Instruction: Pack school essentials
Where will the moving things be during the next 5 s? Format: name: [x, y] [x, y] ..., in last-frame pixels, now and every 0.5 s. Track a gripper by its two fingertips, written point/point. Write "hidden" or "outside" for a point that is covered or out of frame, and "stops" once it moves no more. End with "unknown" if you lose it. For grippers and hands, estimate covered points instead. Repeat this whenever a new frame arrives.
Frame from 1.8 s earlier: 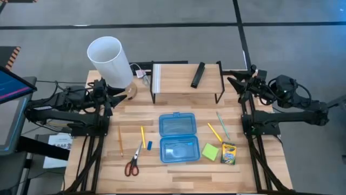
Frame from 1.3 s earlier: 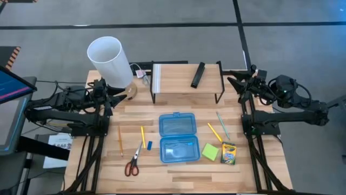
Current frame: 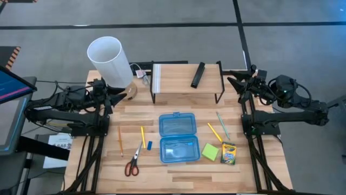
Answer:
robot's left gripper: [126, 90]/[128, 94] [126, 90]/[128, 94] [126, 90]/[128, 95] [126, 91]/[128, 96] [126, 91]/[128, 95] [125, 89]/[126, 94] [122, 103]/[125, 107] [117, 121]/[122, 123] [117, 134]/[122, 135] stops

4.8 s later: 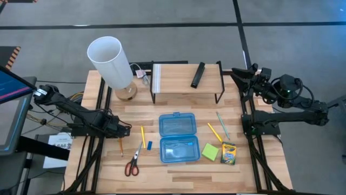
orange pencil: [121, 141] [119, 140] [120, 140] [124, 139] [139, 130] [161, 126] [175, 134] [179, 142] stops
robot's left gripper: [118, 137]/[123, 137] [118, 136]/[119, 136] [119, 136]/[119, 136] [125, 135]/[125, 135] [141, 125]/[141, 125] [173, 128]/[173, 128] [181, 137]/[181, 137] [180, 137]/[181, 140] [184, 119]/[184, 125] [175, 101]/[175, 109] [163, 100]/[163, 107]

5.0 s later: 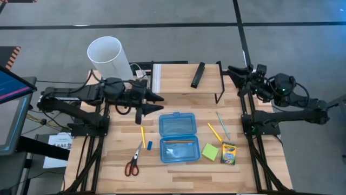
robot's left gripper: [163, 100]/[163, 107] [159, 99]/[158, 106] [153, 97]/[152, 105] [150, 97]/[149, 104] [150, 98]/[149, 105] [150, 98]/[149, 104] [150, 97]/[149, 104] stops
robot's right gripper: [227, 70]/[228, 66] [221, 77]/[223, 74] [220, 104]/[223, 101] [218, 118]/[222, 113] [214, 127]/[218, 123] [214, 135]/[218, 130] [215, 135]/[219, 131] [215, 134]/[219, 130] [217, 133]/[219, 131] [216, 132]/[217, 132] [210, 131]/[211, 130]

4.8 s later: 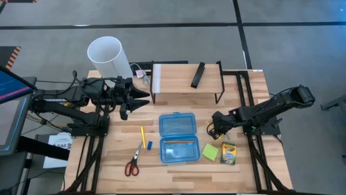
yellow marker: [214, 130] [207, 144] [207, 144] [207, 144] [207, 142] [206, 136] [209, 133] [212, 127] [200, 128] [185, 131] [181, 145]
robot's right gripper: [213, 132]/[214, 132] [209, 127]/[209, 127] [205, 135]/[207, 132] [202, 146]/[204, 140] [203, 142]/[206, 137] [208, 137]/[209, 136] [213, 134]/[214, 133] [216, 129]/[217, 129] [213, 128]/[213, 127] [189, 131]/[189, 131] [186, 148]/[186, 147]

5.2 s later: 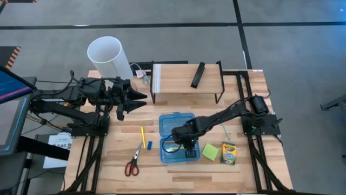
robot's right gripper: [185, 149]/[185, 147] [185, 135]/[186, 130] [200, 107]/[203, 103] [214, 110]/[217, 107] [216, 113]/[220, 110] [216, 113]/[220, 110] [215, 119]/[220, 115] [217, 119]/[222, 115] [215, 120]/[220, 116] [217, 118]/[219, 117] [214, 118]/[214, 118]

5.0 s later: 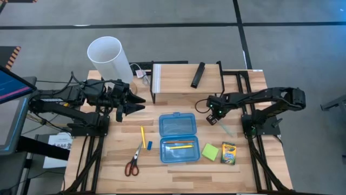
teal pencil: [223, 126] [215, 130] [218, 134] [217, 129] [218, 126] [218, 126] [218, 126] [218, 126] [218, 126] [217, 125] [203, 133]
robot's right gripper: [214, 118]/[214, 118] [210, 119]/[211, 119] [203, 130]/[205, 125] [197, 128]/[200, 124] [200, 114]/[203, 110] [205, 115]/[208, 111] [204, 118]/[207, 114] [206, 119]/[208, 116] [206, 120]/[207, 118] [204, 119]/[204, 118] [201, 120]/[201, 120]

